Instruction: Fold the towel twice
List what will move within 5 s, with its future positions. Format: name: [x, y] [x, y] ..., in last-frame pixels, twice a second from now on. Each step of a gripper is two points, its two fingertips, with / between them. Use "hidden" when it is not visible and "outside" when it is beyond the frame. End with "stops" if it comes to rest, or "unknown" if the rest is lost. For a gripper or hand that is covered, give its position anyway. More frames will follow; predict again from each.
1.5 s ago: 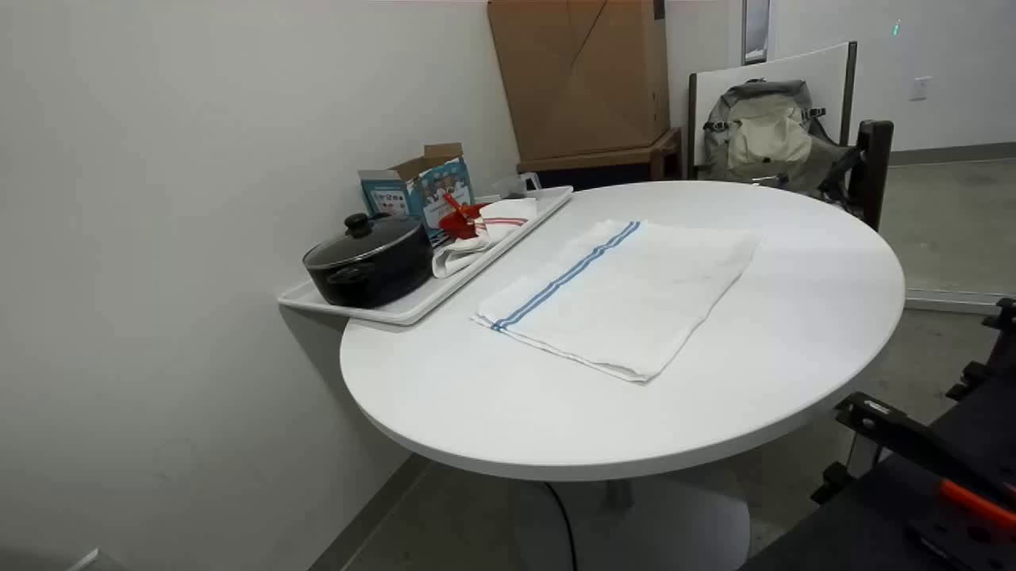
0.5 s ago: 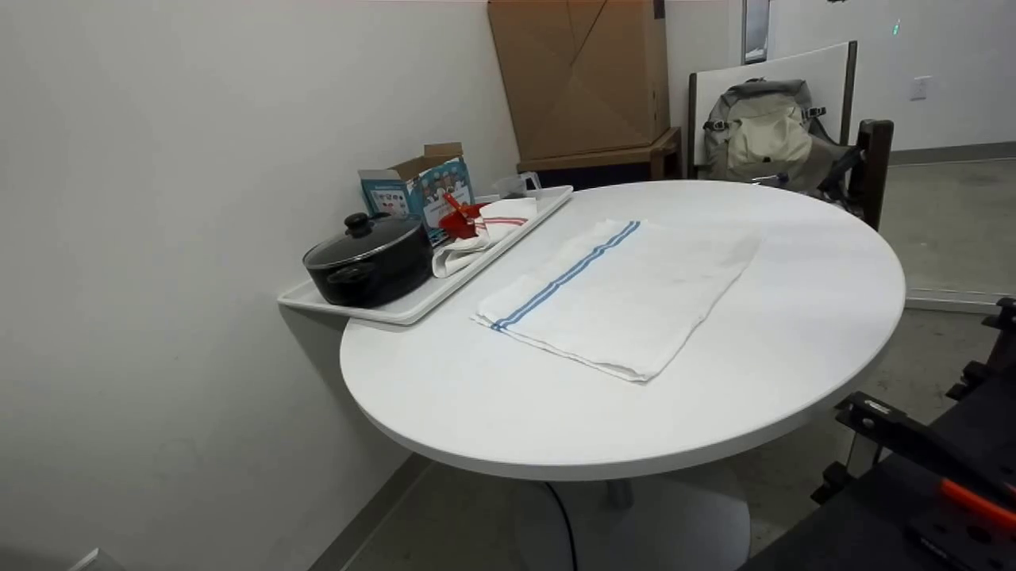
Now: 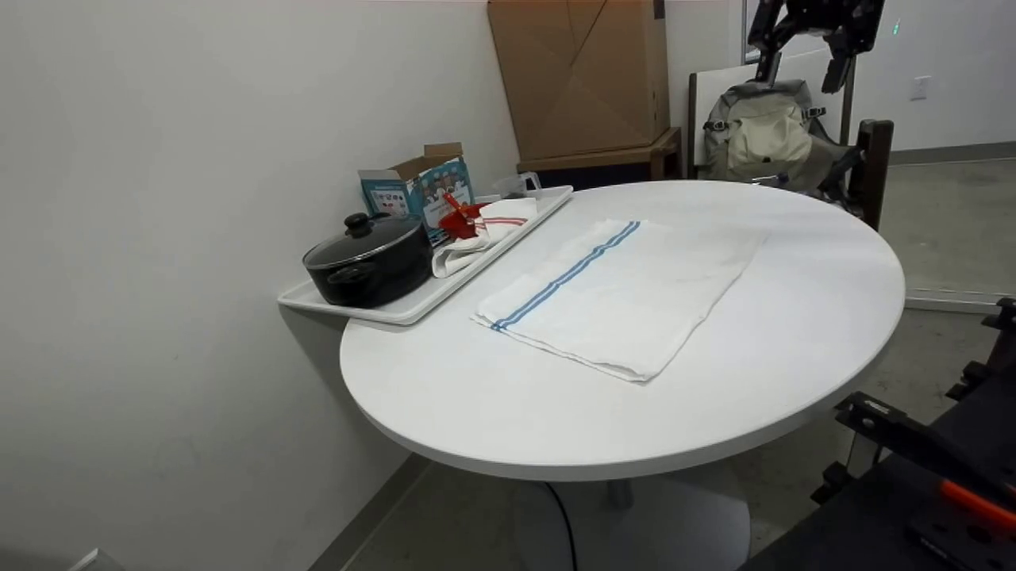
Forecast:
white towel with blue stripes: [619, 295] [619, 295] [619, 295] [619, 295] [619, 295] [619, 295] [618, 294] [618, 293] [618, 295] [618, 309] [619, 323]
gripper: [829, 94]/[769, 92] [822, 162]/[764, 161] [780, 206]/[727, 206] [781, 215]/[729, 215] [788, 218]/[736, 217] [772, 236]/[726, 234] [745, 238]/[727, 237] [727, 229]/[723, 228] [684, 194]/[680, 193] [622, 186]/[618, 186] [595, 284]/[592, 285]

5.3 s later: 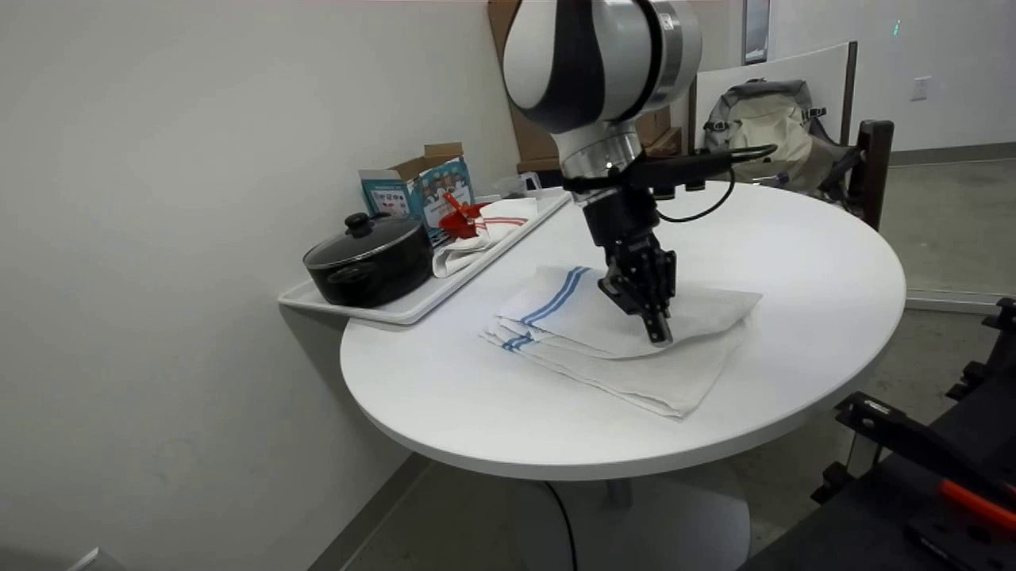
white towel with blue stripes: [627, 333] [656, 335] [656, 335] [656, 335] [656, 335] [656, 335] [656, 335] [656, 335] [656, 335] [660, 335] [680, 338]
gripper: [668, 342]/[665, 344] [752, 328]/[737, 341] [785, 310]/[751, 336] [812, 318]/[782, 351] [788, 308]/[740, 332] [794, 266]/[736, 280] [811, 243]/[751, 253] [804, 258]/[745, 267] [785, 289]/[736, 297] [762, 295]/[746, 297] [787, 288]/[783, 288]

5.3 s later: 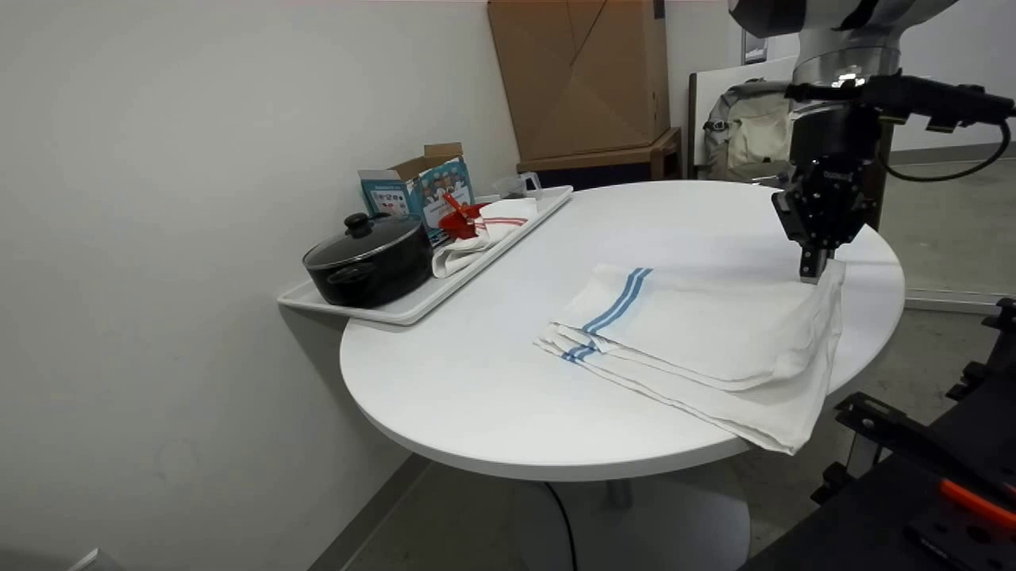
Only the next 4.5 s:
white towel with blue stripes: [708, 344] [732, 317] [705, 270] [670, 272] [635, 274] [604, 277] [592, 285] [582, 291] stops
gripper: [817, 284]/[814, 284] [788, 214]/[784, 214] [697, 166]/[693, 165] [669, 171]/[665, 169] [633, 175]/[629, 174] [561, 196]/[558, 194] [509, 239]/[506, 237] [531, 263]/[507, 253] [567, 251]/[520, 230] [618, 269]/[552, 256]

